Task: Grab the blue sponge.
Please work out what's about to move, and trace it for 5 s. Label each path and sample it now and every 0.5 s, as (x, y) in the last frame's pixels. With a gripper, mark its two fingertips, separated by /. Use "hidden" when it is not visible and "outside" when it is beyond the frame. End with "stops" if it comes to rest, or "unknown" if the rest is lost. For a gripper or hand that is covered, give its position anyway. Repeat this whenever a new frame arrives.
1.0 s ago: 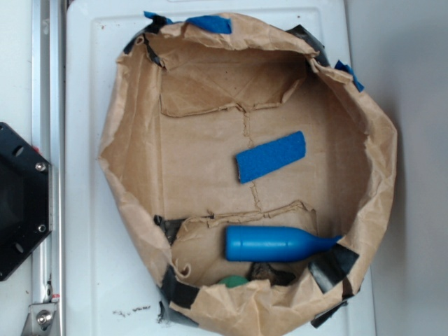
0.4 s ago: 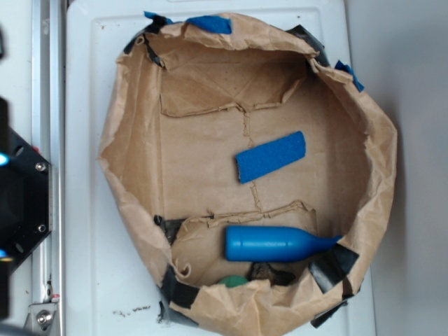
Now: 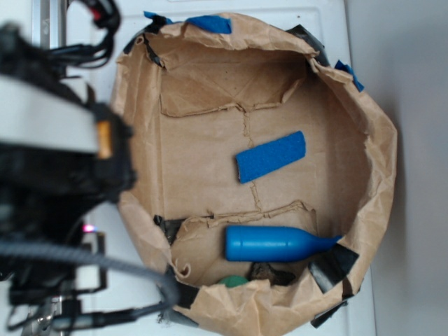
blue sponge: (271, 157) (271, 157) (271, 157) (271, 157) (271, 157) (271, 157) (272, 157) (272, 158) (274, 160) (252, 163) (229, 158)
robot's right gripper: (85, 140)/(91, 250) (104, 135)/(110, 245) (204, 135)/(223, 220) (229, 131)/(245, 204) (253, 130)/(269, 196) (256, 138)/(271, 203) (261, 144)/(279, 205) (266, 139)/(282, 195) (270, 147)/(282, 189) (254, 153)/(262, 197) (226, 138)/(235, 194)

